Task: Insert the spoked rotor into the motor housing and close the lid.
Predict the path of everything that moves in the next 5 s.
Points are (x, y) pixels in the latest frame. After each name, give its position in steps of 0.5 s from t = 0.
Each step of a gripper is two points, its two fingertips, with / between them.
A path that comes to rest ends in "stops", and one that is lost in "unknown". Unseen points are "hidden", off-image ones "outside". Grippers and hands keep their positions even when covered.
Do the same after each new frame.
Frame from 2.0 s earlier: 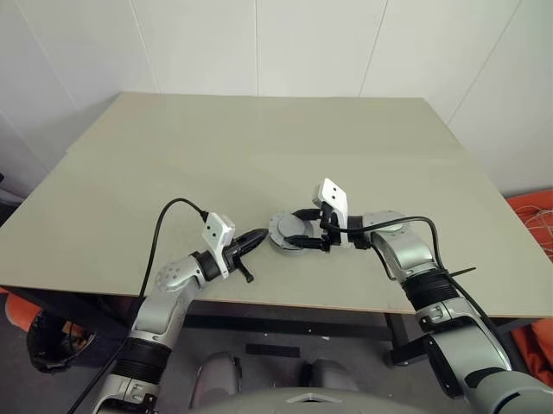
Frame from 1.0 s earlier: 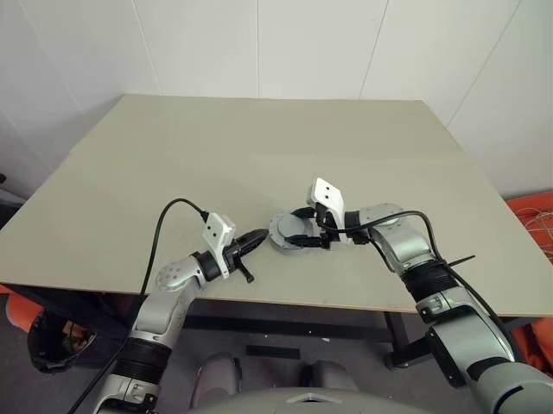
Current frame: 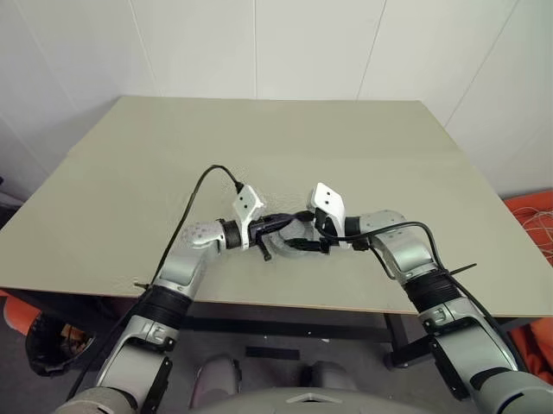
left gripper: (291, 215)/(294, 217) (294, 224)/(296, 228) (297, 230)/(298, 234) (300, 230)/(302, 234) (302, 231)/(304, 235) (303, 231)/(305, 235) (302, 231)/(304, 235) (302, 231)/(303, 235) (301, 230)/(303, 233) (298, 225)/(300, 228) (298, 224)/(300, 227)
right gripper: (284, 241)/(292, 215) (284, 244)/(292, 214) (283, 243)/(293, 213) (302, 256)/(308, 223) (314, 235)/(332, 220) (310, 234)/(327, 234) (308, 229)/(327, 236) (300, 224)/(317, 238) (300, 221)/(314, 239) (304, 229)/(310, 240) (303, 235)/(309, 243)

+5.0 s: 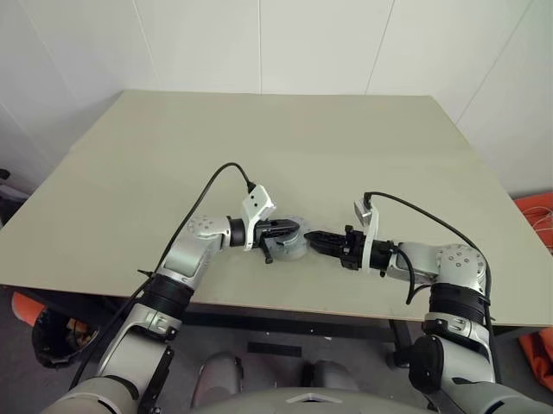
round gray lid: (289, 235) (289, 235) (285, 236) (284, 233) (285, 233) (286, 235) (280, 237) (277, 215) (271, 196) (265, 198) (261, 206)
gray motor housing: (289, 240) (289, 240) (285, 241) (284, 239) (285, 239) (286, 241) (281, 243) (278, 221) (272, 202) (266, 204) (262, 211)
left gripper: (298, 224)/(300, 227) (299, 227)/(301, 229) (298, 227)/(300, 230) (297, 226)/(299, 230) (298, 225)/(300, 228) (299, 224)/(301, 227) (290, 215)/(292, 217) (268, 220)/(265, 231) (256, 213)/(255, 232) (261, 196)/(265, 221) (261, 193)/(262, 221)
right gripper: (303, 235)/(309, 243) (301, 221)/(310, 241) (293, 230)/(304, 249) (289, 223)/(303, 245) (294, 226)/(304, 242) (298, 231)/(305, 242) (294, 233)/(301, 245) (292, 212)/(298, 225) (286, 194)/(292, 208) (280, 194)/(287, 208) (275, 201)/(283, 215)

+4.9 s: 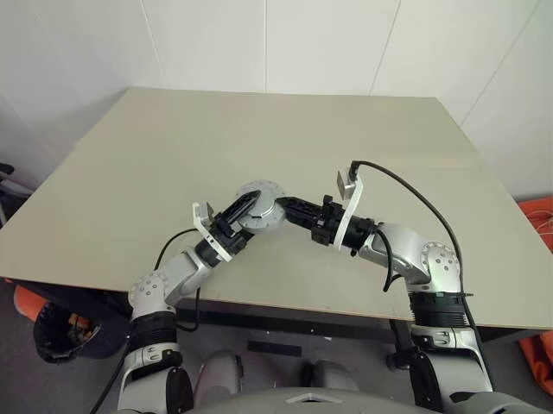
round gray lid: (261, 204) (262, 210) (264, 219) (239, 204) (193, 199) (181, 201) (177, 209) (178, 215) hidden (182, 214) (180, 215)
gray motor housing: (262, 210) (263, 216) (264, 224) (240, 208) (195, 203) (182, 205) (179, 212) (179, 219) hidden (184, 217) (182, 219)
left gripper: (261, 191)/(262, 221) (263, 197)/(262, 225) (266, 205)/(264, 232) (240, 191)/(241, 215) (191, 187)/(197, 208) (178, 188)/(186, 208) (175, 190)/(182, 214) (181, 209)/(186, 231) (232, 188)/(222, 201) (253, 190)/(224, 182) (246, 188)/(213, 177)
right gripper: (275, 200)/(283, 214) (277, 201)/(285, 217) (283, 185)/(290, 210) (289, 188)/(298, 211) (287, 190)/(295, 212) (284, 205)/(295, 220) (283, 211)/(296, 224) (281, 214)/(296, 226) (290, 222)/(303, 225) (325, 223)/(357, 215) (364, 225)/(408, 224)

